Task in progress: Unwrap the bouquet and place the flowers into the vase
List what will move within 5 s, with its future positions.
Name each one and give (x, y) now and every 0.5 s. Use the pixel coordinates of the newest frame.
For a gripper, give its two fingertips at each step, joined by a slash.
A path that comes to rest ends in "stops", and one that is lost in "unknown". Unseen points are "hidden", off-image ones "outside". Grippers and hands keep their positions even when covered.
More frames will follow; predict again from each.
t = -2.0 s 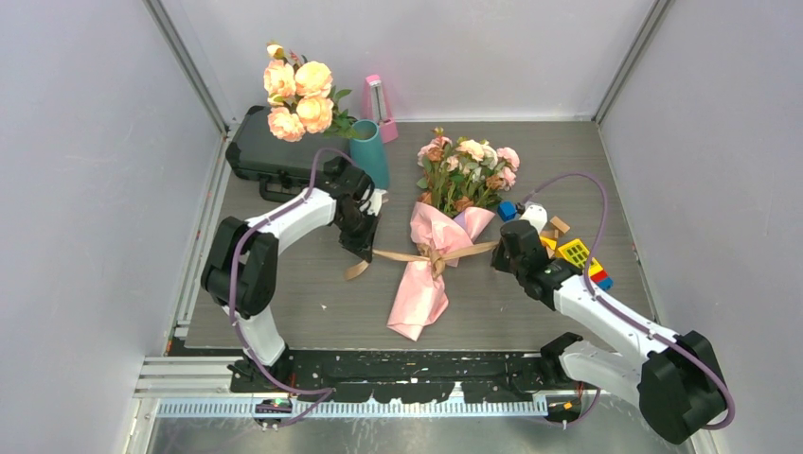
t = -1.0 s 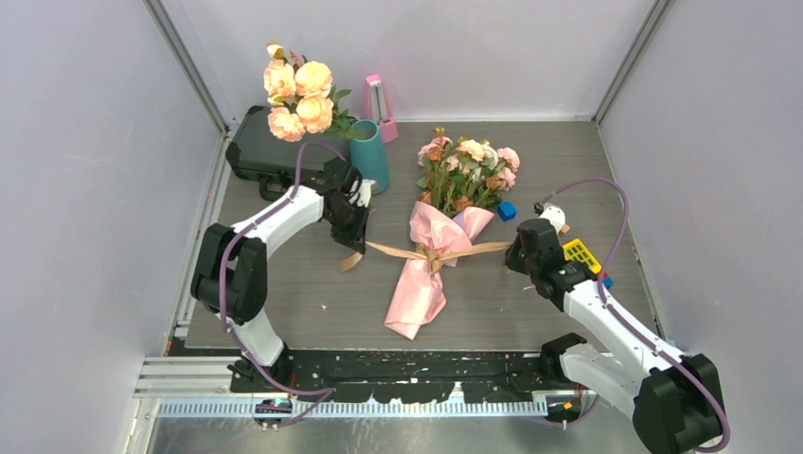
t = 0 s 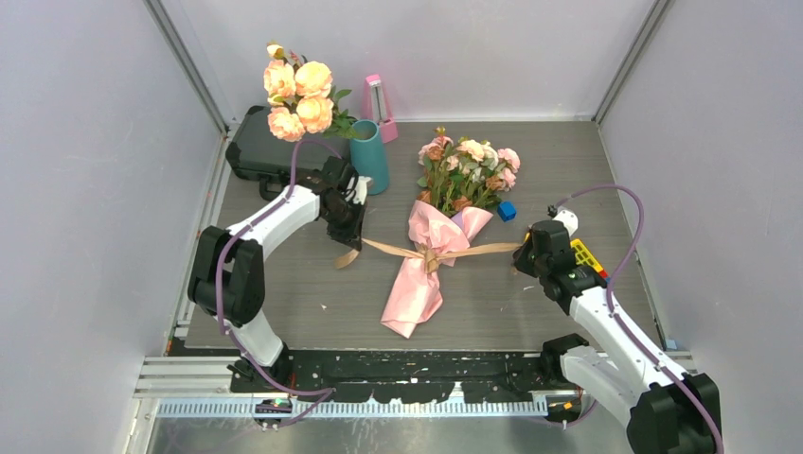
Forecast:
robot's left gripper: (359, 247)/(360, 247) (354, 243)/(355, 243) (347, 237)/(348, 237) (343, 235)/(344, 235) (337, 231)/(338, 231) (328, 226)/(329, 226) (316, 221)/(317, 221) (303, 218)/(304, 218) (287, 215)/(288, 215) (271, 216)/(306, 217) (340, 229)/(371, 242)
robot's right gripper: (517, 255)/(518, 255) (525, 255)/(525, 256) (532, 255)/(532, 255) (540, 254)/(541, 254) (546, 254)/(546, 254) (550, 254)/(550, 255) (549, 257)/(550, 257) (559, 254)/(560, 254) (571, 262)/(573, 264) (559, 251)/(580, 278) (519, 250)/(537, 265)

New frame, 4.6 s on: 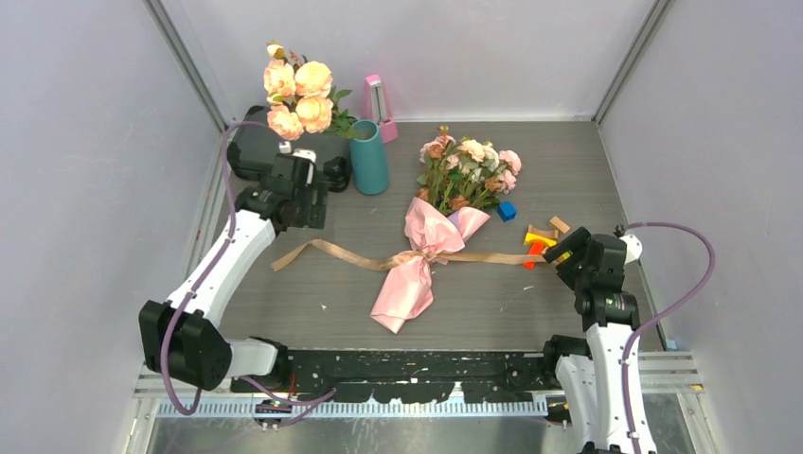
robot's left gripper: (282, 216)/(317, 220) (364, 226)/(393, 237) (394, 229)/(418, 235) (400, 244)/(418, 248) (402, 247)/(417, 249) (405, 249)/(415, 250) stops
robot's right gripper: (549, 251)/(572, 274) (510, 250)/(526, 261) (455, 260)/(466, 261) (425, 255)/(436, 255) (425, 255)/(435, 254) (423, 255)/(432, 255) stops

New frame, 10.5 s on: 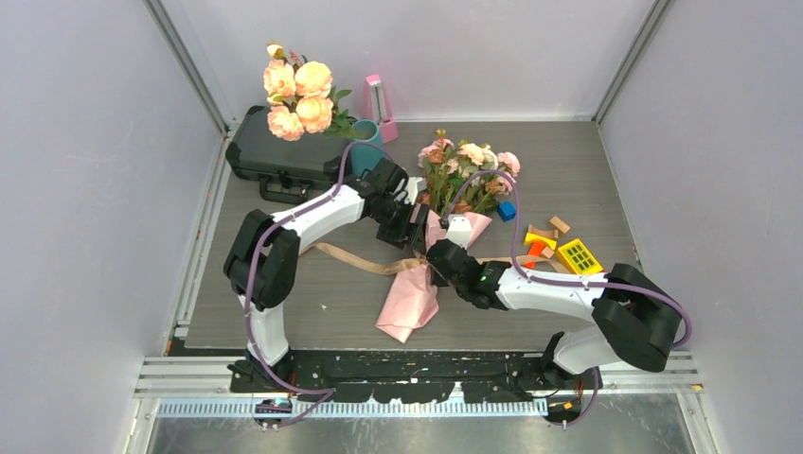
robot's right gripper: (433, 267)/(434, 267) (432, 269)/(433, 269) (435, 272)/(435, 272) (432, 273)/(438, 272) (432, 271)/(435, 270) (435, 270)/(436, 270) (438, 275)/(439, 275) (440, 278)/(441, 278) (446, 286)/(447, 286) (432, 275)/(438, 274) (434, 271)/(439, 270)

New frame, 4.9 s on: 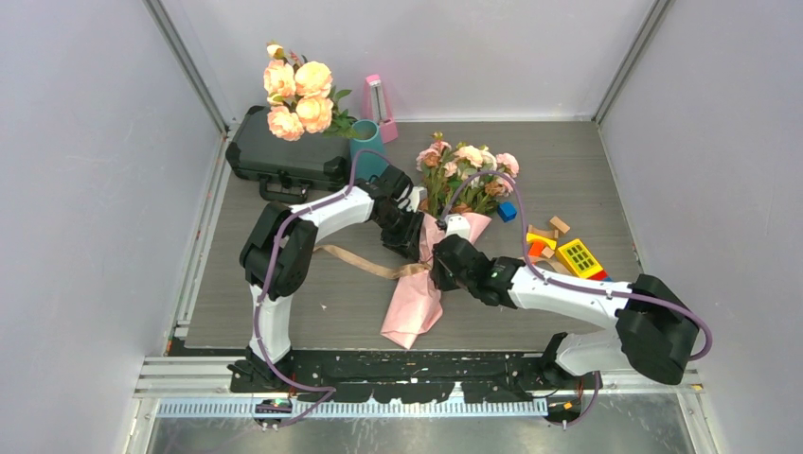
robot's left gripper: (408, 255)/(418, 257) (408, 255)/(418, 257) (408, 255)/(418, 257) (407, 254)/(417, 256) (397, 236)/(411, 239) (398, 264)/(416, 265) (393, 259)/(415, 260) (395, 262)/(412, 263) (398, 264)/(410, 264) (407, 267)/(420, 268) (425, 266)/(438, 265)

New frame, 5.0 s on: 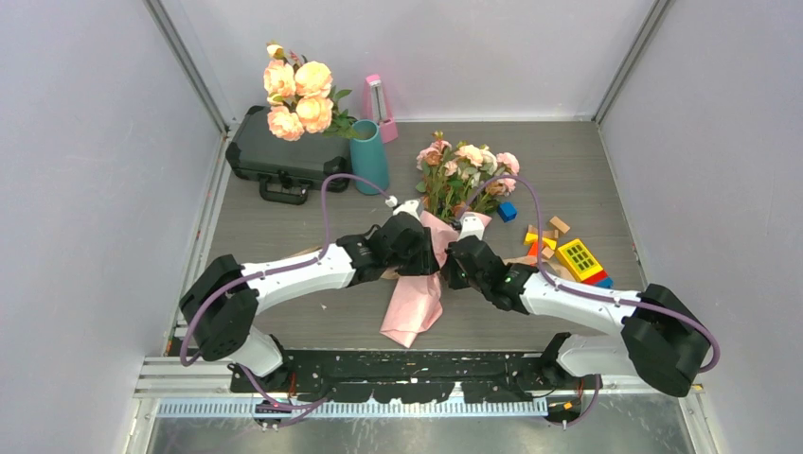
robot's left gripper: (425, 266)/(438, 266) (427, 261)/(439, 259) (420, 256)/(432, 254) (412, 266)/(419, 265) (414, 268)/(417, 268) (415, 269)/(417, 269) (419, 271)/(421, 271) stops
robot's right gripper: (443, 271)/(443, 271) (440, 270)/(447, 269) (435, 262)/(442, 261) (427, 263)/(435, 262) (423, 263)/(429, 263) (426, 264)/(427, 264) (424, 256)/(424, 256) (429, 257)/(432, 256) (431, 265)/(435, 264) stops

